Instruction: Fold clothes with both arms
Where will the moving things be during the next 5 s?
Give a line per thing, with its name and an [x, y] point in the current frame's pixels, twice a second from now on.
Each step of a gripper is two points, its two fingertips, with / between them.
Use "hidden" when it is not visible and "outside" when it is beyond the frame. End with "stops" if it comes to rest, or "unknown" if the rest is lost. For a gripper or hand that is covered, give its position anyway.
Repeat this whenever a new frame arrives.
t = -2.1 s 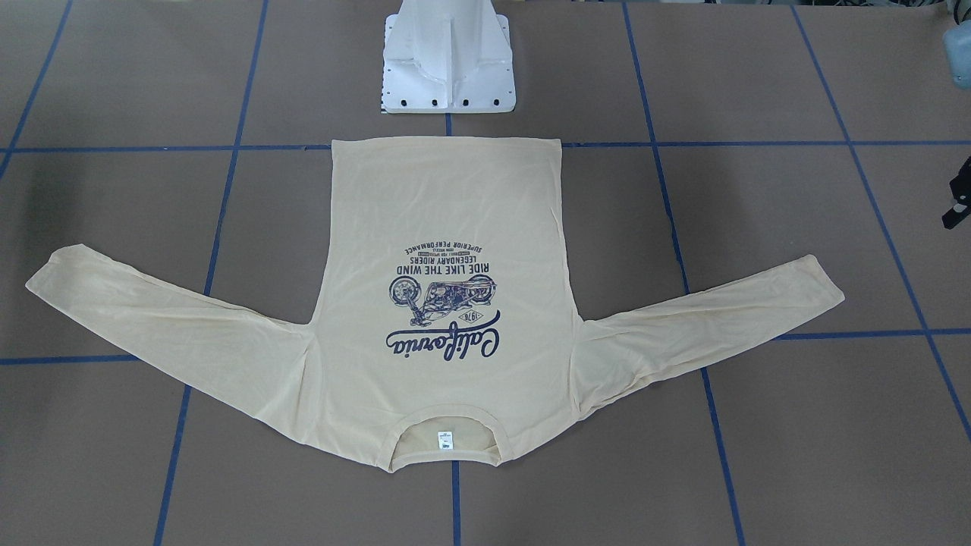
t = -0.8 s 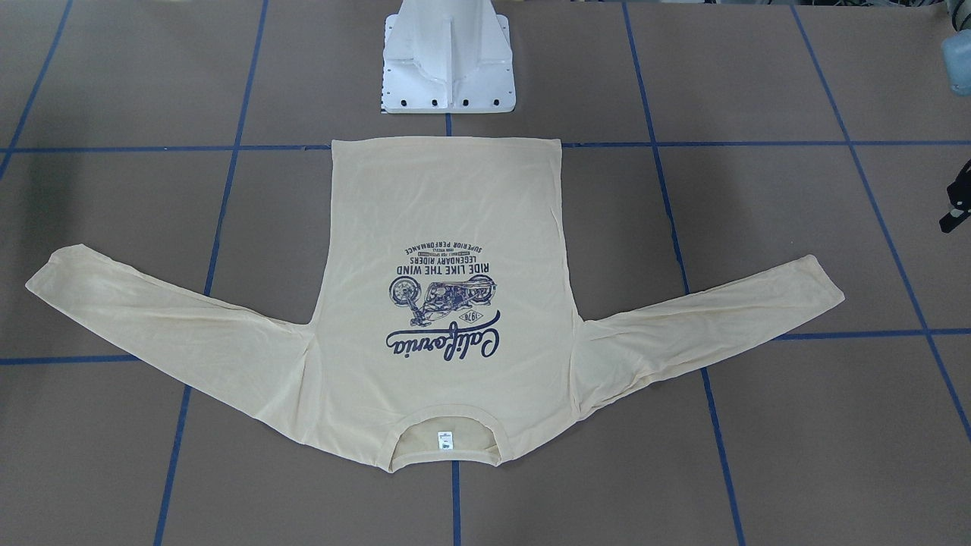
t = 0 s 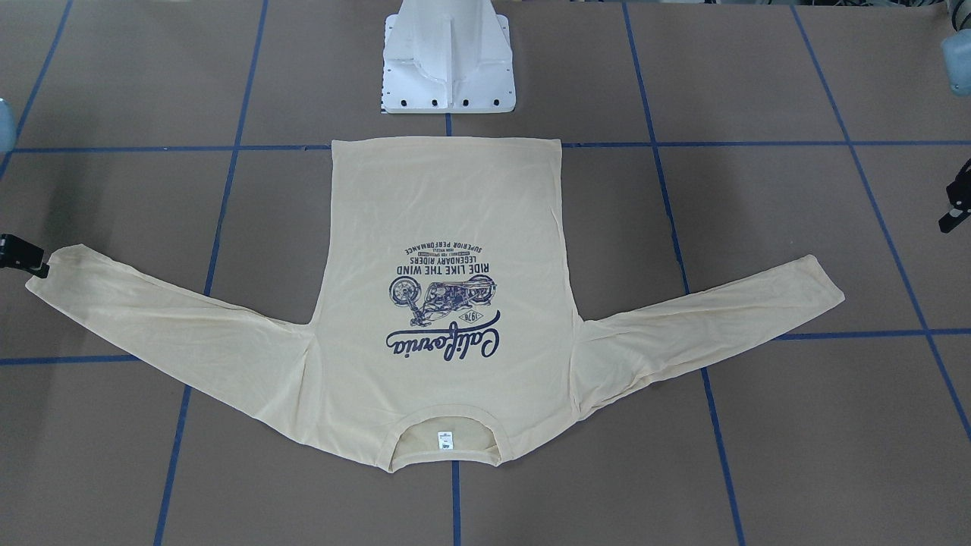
cream long-sleeved shirt: [440, 311] [440, 311] [440, 311] [440, 311] [441, 311] [443, 312] [449, 313] [459, 313] [469, 313] stops
robot's left gripper: outside/[944, 229] outside/[944, 229] outside/[944, 228] outside/[944, 228] outside/[944, 228] outside/[943, 225] outside/[942, 224] outside/[941, 225] outside/[939, 225] outside/[909, 237] [892, 283]/[838, 264]
robot's right gripper: [45, 274]/outside [49, 284]/outside [54, 283]/[3, 279] [56, 285]/[15, 281] [50, 283]/[44, 283] [64, 287]/[63, 287] [189, 317]/[188, 317] [392, 332]/[391, 331] [521, 339]/[520, 339] [568, 334]/[561, 333] [598, 333]/[543, 328]

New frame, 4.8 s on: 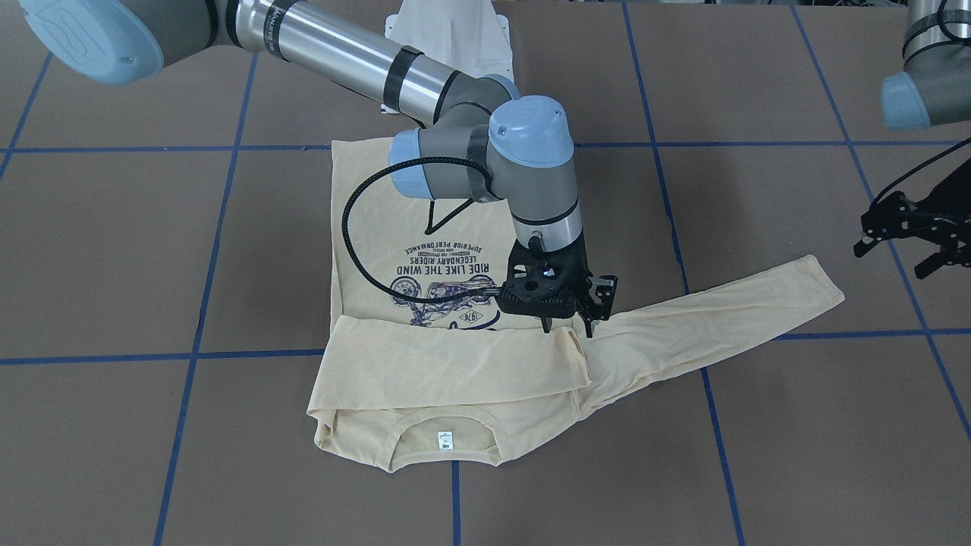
cream long-sleeved shirt: [473, 312] [473, 312] [473, 312] [473, 312] [473, 312] [472, 312] [468, 311] [465, 310] [461, 309] [456, 309] [451, 308]
robot's left gripper: [918, 274]/[860, 254] [880, 290]/[829, 275] [874, 299]/[831, 289] [859, 305]/[825, 297] [852, 304]/[823, 297] [839, 301]/[834, 300] [797, 282]/[797, 282] [667, 271]/[667, 271] [477, 274]/[476, 274] [344, 298]/[344, 298] [333, 310]/[314, 308]
robot's right gripper: [587, 335]/[552, 332] [601, 332]/[540, 326] [593, 334]/[533, 327] [585, 335]/[526, 328] [581, 336]/[522, 329] [582, 336]/[522, 330] [542, 337]/[485, 331] [379, 345]/[327, 338] [199, 349]/[147, 345] [151, 341]/[99, 336] [167, 336]/[117, 328]

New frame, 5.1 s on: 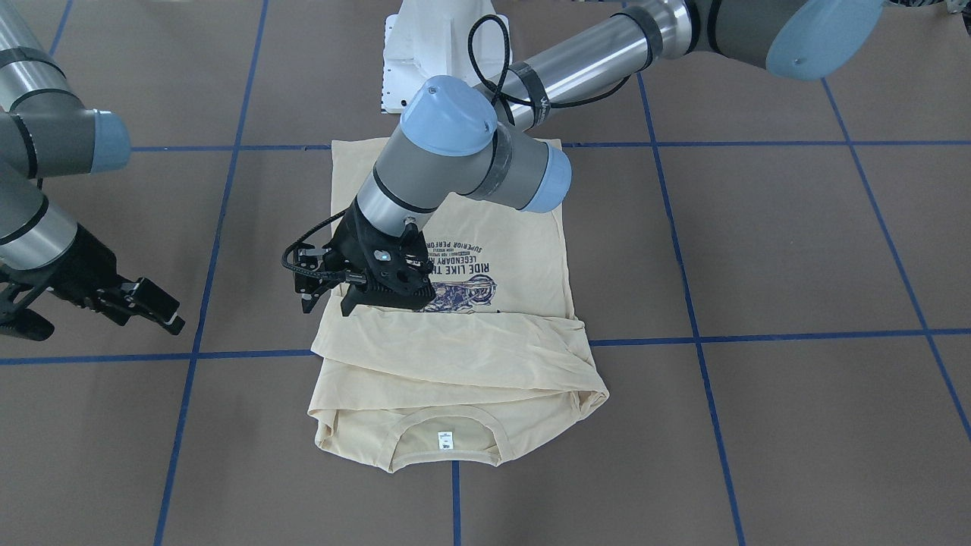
robot's left gripper: [337, 311]/[313, 309] [452, 301]/[395, 290] [589, 285]/[540, 266] [654, 274]/[608, 257] [664, 272]/[617, 255] [666, 272]/[619, 256] [667, 272]/[619, 256] [667, 272]/[619, 255] [666, 271]/[619, 256] [628, 201]/[588, 196] [572, 145]/[537, 150]
robot's right gripper: [177, 330]/[127, 322] [274, 261]/[232, 250] [341, 204]/[303, 192] [360, 181]/[326, 166] [353, 180]/[322, 162] [353, 166]/[323, 147] [352, 160]/[322, 142] [350, 157]/[328, 143] [337, 144]/[335, 143] stops

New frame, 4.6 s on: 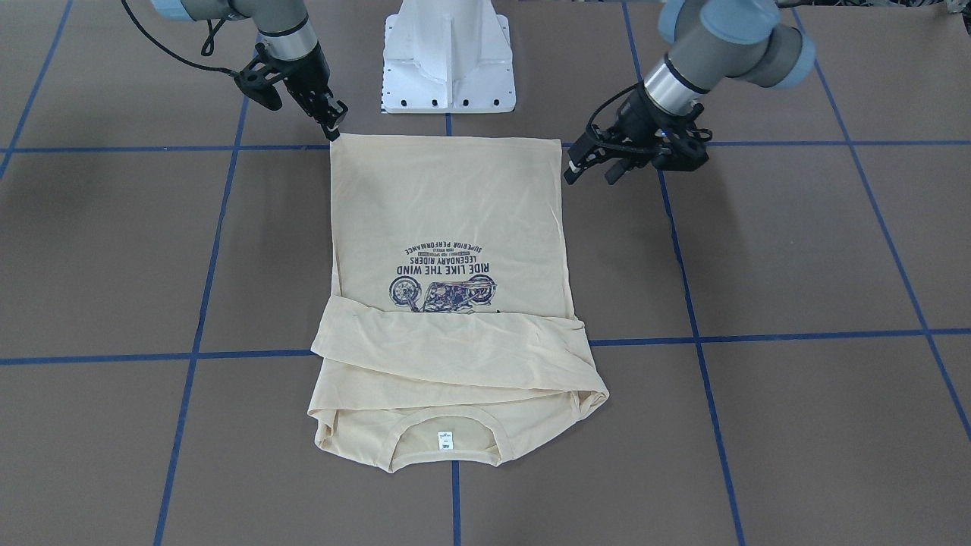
cream long-sleeved shirt: [451, 308] [451, 308] [451, 308] [451, 308] [450, 312] [449, 317] [452, 347] [452, 360] stops
robot's left gripper: [605, 182]/[567, 181] [567, 139]/[535, 146] [562, 140]/[540, 145] [561, 142]/[545, 146] [550, 139]/[550, 139] [554, 178]/[553, 178] [582, 291]/[581, 291] [602, 357]/[602, 357] [606, 386]/[606, 386] [607, 404]/[607, 404] [611, 405]/[607, 407]
robot's right gripper: [335, 140]/[334, 139] [336, 137]/[336, 137] [337, 137]/[336, 136] [336, 137]/[336, 137] [337, 135]/[336, 135] [316, 174]/[315, 174] [314, 278]/[313, 278] [315, 374]/[315, 373] [307, 412]/[306, 412] [300, 433]/[299, 432] [303, 439]/[302, 438]

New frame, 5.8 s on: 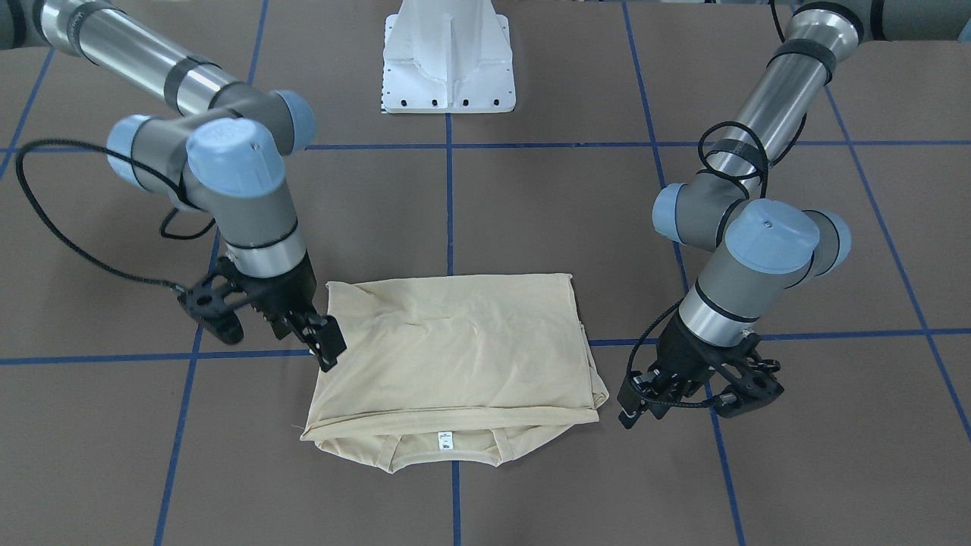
cream long-sleeved shirt: [451, 367] [451, 367] [451, 367] [451, 367] [451, 367] [449, 366] [448, 366] [424, 319] [396, 262] [376, 222] [376, 224]
robot's left gripper: [653, 415]/[624, 423] [663, 414]/[634, 422] [668, 411]/[638, 420] [669, 409]/[639, 418] [672, 408]/[643, 416] [671, 407]/[643, 416] [670, 406]/[641, 414] [656, 359]/[628, 363] [606, 308]/[579, 310] [552, 259]/[523, 264] [522, 219]/[494, 226]
robot's right gripper: [328, 368]/[286, 338] [339, 283]/[301, 262] [345, 286]/[308, 265] [338, 291]/[313, 276] [331, 292]/[320, 285] [327, 289]/[327, 288] [323, 278]/[323, 278] [307, 211]/[307, 211] [317, 121]/[316, 121] [329, 84]/[325, 82] [344, 101]/[310, 80]

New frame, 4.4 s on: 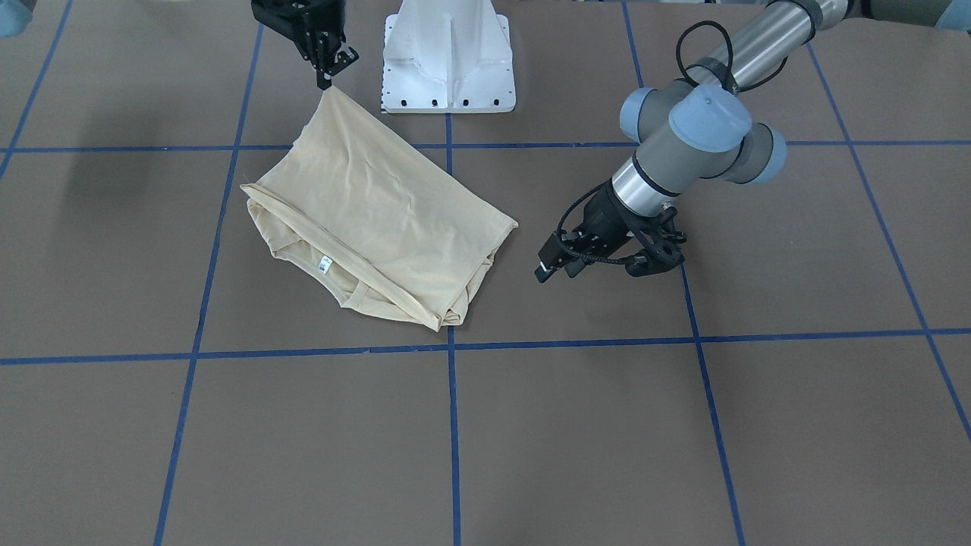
cream long-sleeved shirt: [376, 221] [376, 223] [376, 225] [392, 235] [425, 253] [458, 272] [466, 279] [472, 286] [479, 293] stops
robot's left gripper: [567, 275]/[539, 279] [527, 226]/[499, 233] [516, 215]/[491, 221] [508, 219]/[499, 222] [525, 244]/[525, 244] [571, 330]/[570, 330] [595, 388]/[574, 391] [609, 394]/[579, 399] stops
robot's right gripper: [325, 89]/[325, 89] [339, 94]/[314, 79] [350, 110]/[310, 86] [349, 114]/[308, 90] [345, 122]/[304, 98] [378, 152]/[336, 130] [420, 174]/[383, 155] [428, 189]/[398, 168] [425, 202]/[398, 179] [421, 205]/[404, 190] [417, 195]/[415, 193]

